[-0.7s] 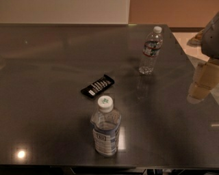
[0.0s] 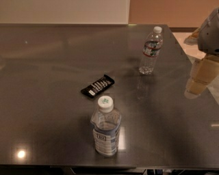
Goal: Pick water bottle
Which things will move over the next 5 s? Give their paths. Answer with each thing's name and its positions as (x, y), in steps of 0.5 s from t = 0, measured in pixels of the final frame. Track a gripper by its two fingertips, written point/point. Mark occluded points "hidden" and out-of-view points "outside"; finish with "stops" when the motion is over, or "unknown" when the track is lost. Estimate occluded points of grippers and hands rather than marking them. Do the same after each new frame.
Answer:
clear water bottle with red-edged label: (151, 51) (151, 51) (151, 51) (151, 51) (151, 51) (151, 51) (151, 51) (151, 51) (151, 49) (148, 45) (144, 39)
robot gripper: (190, 96)/(185, 42) (183, 90)/(182, 41) (176, 84)/(178, 40) (168, 77)/(175, 38) (161, 71)/(172, 37) (155, 65)/(169, 35) (151, 59)/(166, 33) (149, 52)/(157, 39) (149, 48)/(153, 41) (148, 44)/(152, 38) (145, 37)/(149, 31)

